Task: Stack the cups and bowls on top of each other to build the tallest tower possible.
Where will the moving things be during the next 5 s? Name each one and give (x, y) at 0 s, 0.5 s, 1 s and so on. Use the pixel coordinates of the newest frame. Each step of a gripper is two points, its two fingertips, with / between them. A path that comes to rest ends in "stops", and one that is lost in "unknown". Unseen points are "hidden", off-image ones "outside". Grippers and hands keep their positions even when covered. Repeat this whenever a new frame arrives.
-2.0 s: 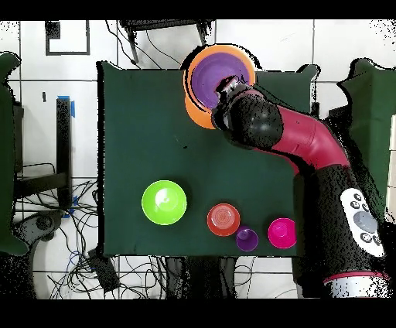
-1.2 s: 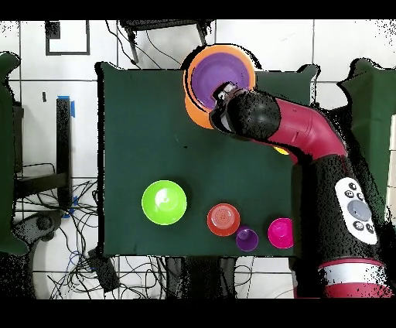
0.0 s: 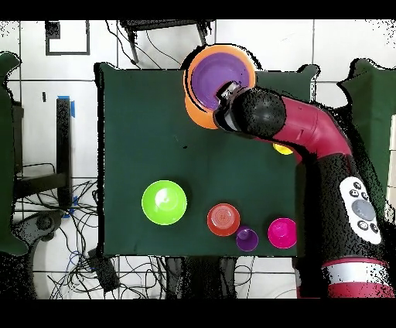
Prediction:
gripper: (227, 91)/(237, 101) (228, 91)/(238, 101) (220, 105)/(230, 115) (203, 114)/(213, 123) (182, 123)/(193, 131) (161, 136)/(171, 145) (161, 145)/(170, 153) (161, 155)/(170, 163) (155, 165)/(163, 174) (157, 174)/(164, 183) (159, 179)/(166, 189)

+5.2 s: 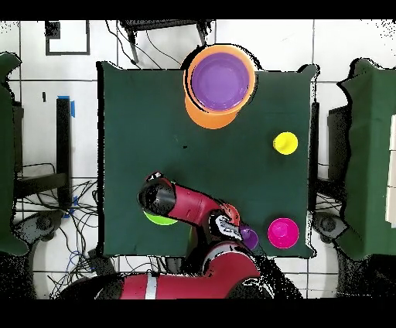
green bowl: (164, 202) (165, 204) (165, 207) (166, 208) (177, 205) (191, 200) (206, 182) (221, 150) (234, 122) (243, 98) (243, 88)
gripper: (161, 179)/(167, 188) (166, 179)/(171, 189) (166, 184)/(169, 189) (166, 186)/(168, 189) (172, 188)/(172, 188) (183, 179)/(183, 179) (199, 158)/(199, 158) (212, 126)/(212, 126) (225, 96)/(225, 96) (231, 75)/(231, 75) (230, 68)/(230, 68)

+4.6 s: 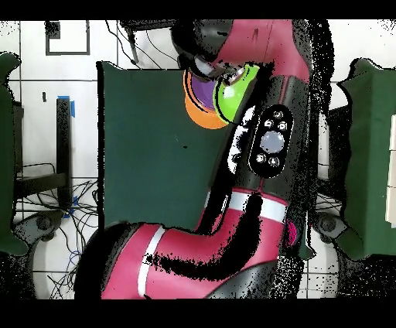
green bowl: (244, 93) (243, 86) (239, 79) (231, 73) (230, 73) (230, 75) (231, 76) (230, 74) (228, 75) (223, 77) (219, 77)
gripper: (231, 74)/(231, 74) (229, 68)/(229, 68) (226, 63)/(226, 63) (216, 55)/(216, 55) (214, 56)/(214, 56) (216, 58)/(216, 58) (215, 60)/(215, 60) (215, 57)/(215, 57) (213, 57)/(213, 57) (209, 60)/(209, 60) (203, 55)/(212, 64)

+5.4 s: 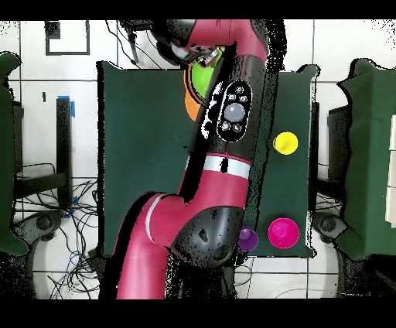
gripper: (204, 52)/(213, 62) (204, 52)/(213, 62) (202, 52)/(212, 62) (201, 49)/(210, 59) (203, 49)/(212, 59) (211, 54)/(220, 65) (214, 58)/(222, 69) (215, 62)/(223, 73) (222, 68)/(230, 78) (223, 74)/(231, 85) (222, 73)/(230, 83)

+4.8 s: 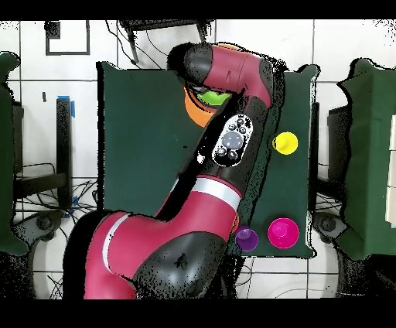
gripper: (222, 74)/(230, 85) (223, 72)/(230, 83) (222, 73)/(230, 83) (220, 75)/(228, 86) (219, 77)/(227, 87) (219, 77)/(227, 87) (220, 78)/(227, 89) (219, 80)/(226, 90) (218, 78)/(226, 89) (214, 79)/(222, 90) (209, 82)/(216, 92)

